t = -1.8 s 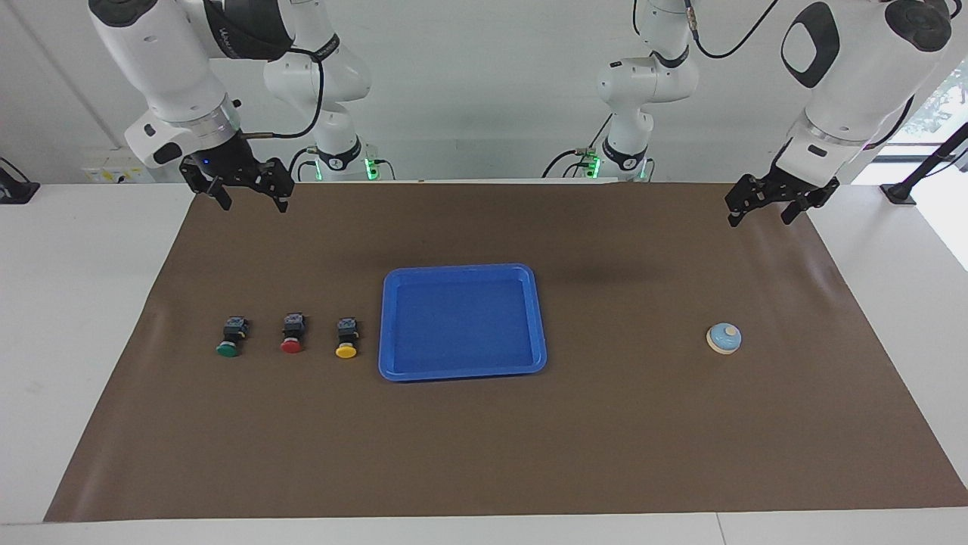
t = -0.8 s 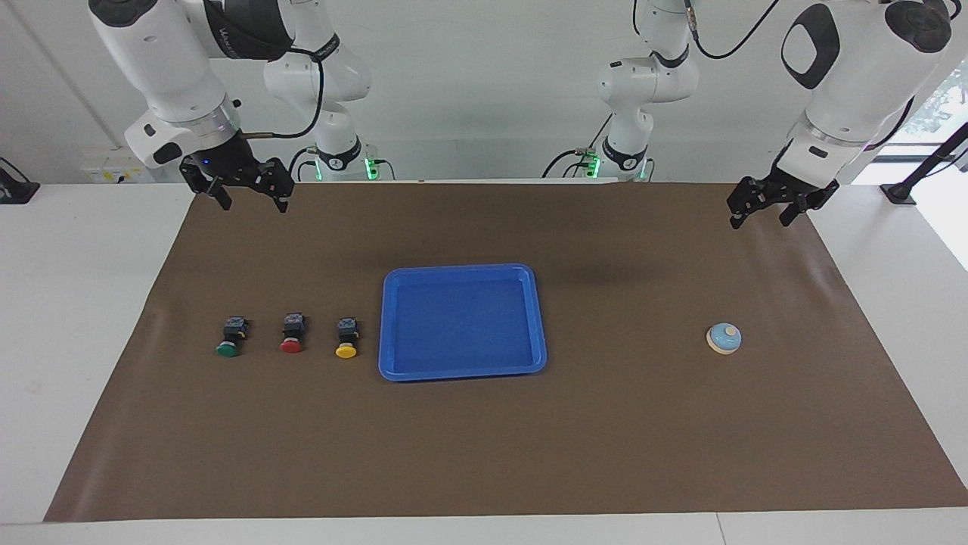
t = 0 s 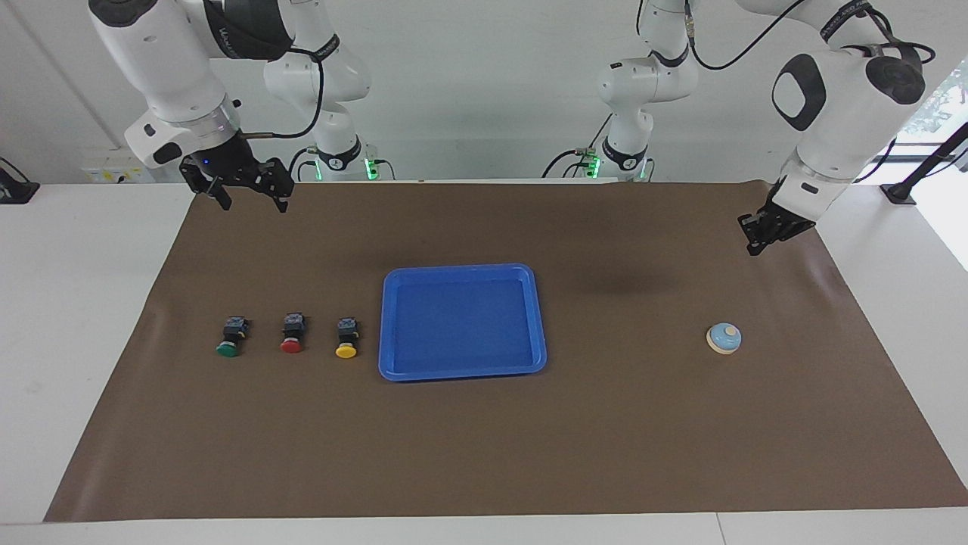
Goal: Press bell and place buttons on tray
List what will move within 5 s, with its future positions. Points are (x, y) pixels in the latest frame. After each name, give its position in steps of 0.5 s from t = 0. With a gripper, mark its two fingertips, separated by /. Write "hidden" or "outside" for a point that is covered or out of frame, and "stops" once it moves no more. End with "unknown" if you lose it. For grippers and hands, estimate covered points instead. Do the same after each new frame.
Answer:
robot's left gripper: (759, 260)/(760, 260) (753, 304)/(754, 304) (751, 328)/(751, 328) (746, 332)/(746, 332) (762, 279)/(772, 279) (747, 215)/(797, 215) stops

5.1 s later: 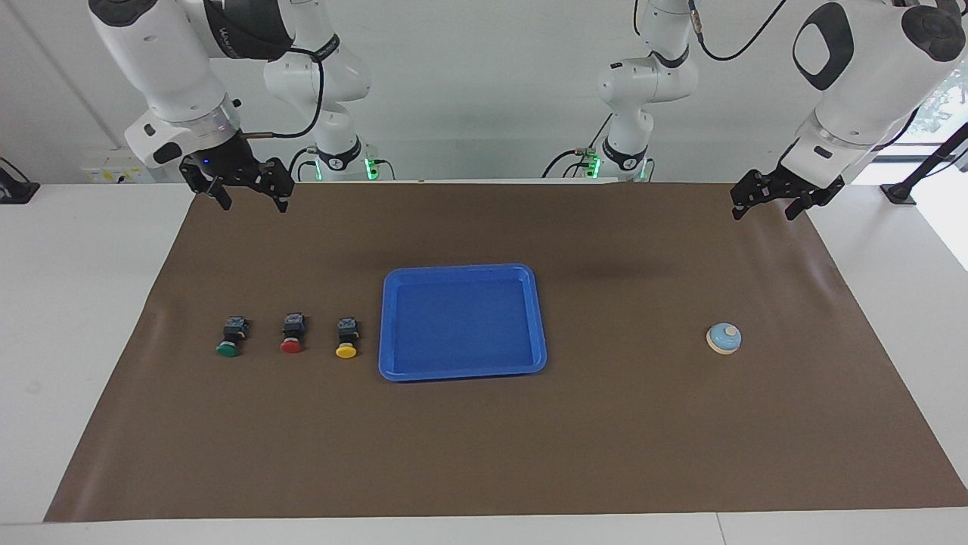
green push button: (231, 336) (231, 336) (231, 336) (231, 336) (231, 336) (231, 336) (234, 338) (290, 341) (378, 336) (411, 332) (410, 333)
robot's right gripper: (230, 205)/(282, 207) (232, 203)/(285, 205) (218, 231)/(272, 231) (186, 311)/(236, 310) (207, 324)/(252, 322) (211, 328)/(253, 326) (230, 332)/(249, 331) (285, 340)/(305, 339) (409, 320)/(427, 320) (395, 321)/(428, 322) (291, 330)/(338, 326)

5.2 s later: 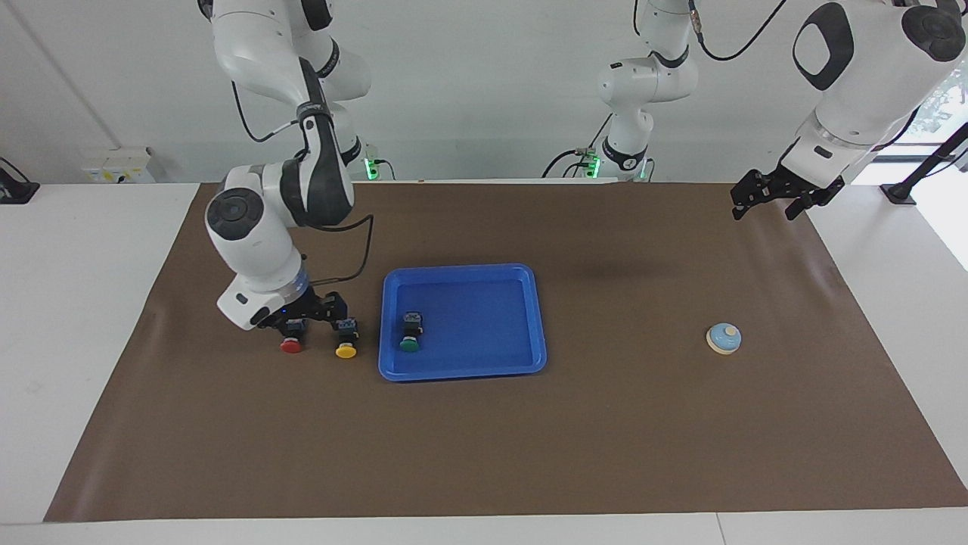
red push button: (292, 333) (292, 333) (292, 333) (293, 334) (345, 332) (441, 326) (456, 332) stops
robot's right gripper: (275, 340)/(321, 335) (268, 338)/(312, 329) (269, 335)/(312, 329) (288, 332)/(308, 331) (327, 323)/(347, 323) (450, 319)/(468, 320) (446, 330)/(465, 332) (392, 316)/(437, 319) (287, 330)/(332, 330) (311, 331)/(355, 327) (320, 331)/(362, 327)

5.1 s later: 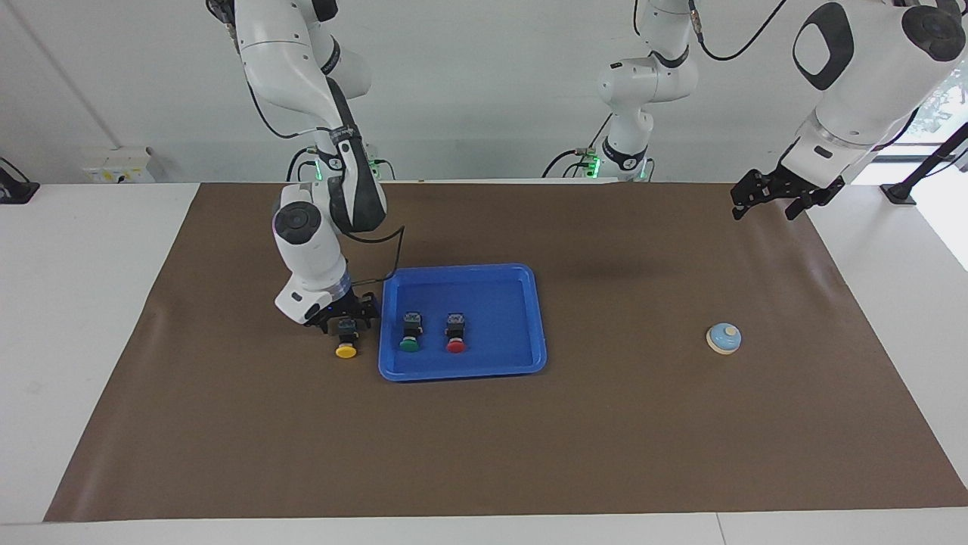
yellow push button: (346, 338) (348, 339) (441, 311) (491, 317) (501, 328) stops
robot's right gripper: (326, 331)/(366, 326) (343, 331)/(361, 330) (425, 300)/(445, 301) (496, 312)/(515, 314) (493, 314)/(517, 316) (430, 282)/(477, 285) (232, 197)/(291, 198) (224, 199)/(279, 199) (232, 214)/(285, 213) (229, 212)/(282, 212) (224, 209)/(277, 209)

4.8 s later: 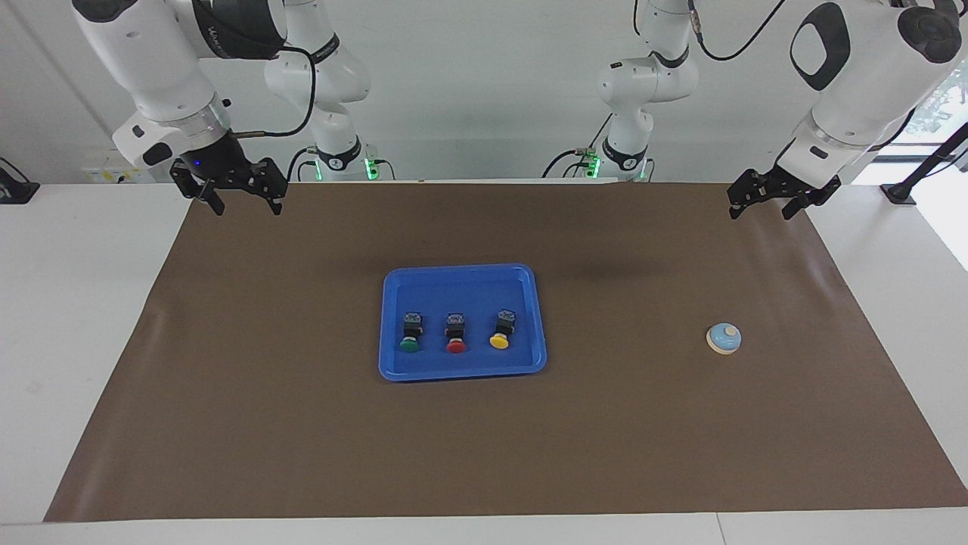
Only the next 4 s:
robot's left gripper: (745, 209)/(796, 209) (752, 228)/(772, 227) (754, 290)/(754, 290) (742, 320)/(742, 320) (741, 328)/(741, 328) (749, 285)/(779, 282) (740, 210)/(788, 206) (740, 205)/(792, 205) (742, 216)/(793, 215)

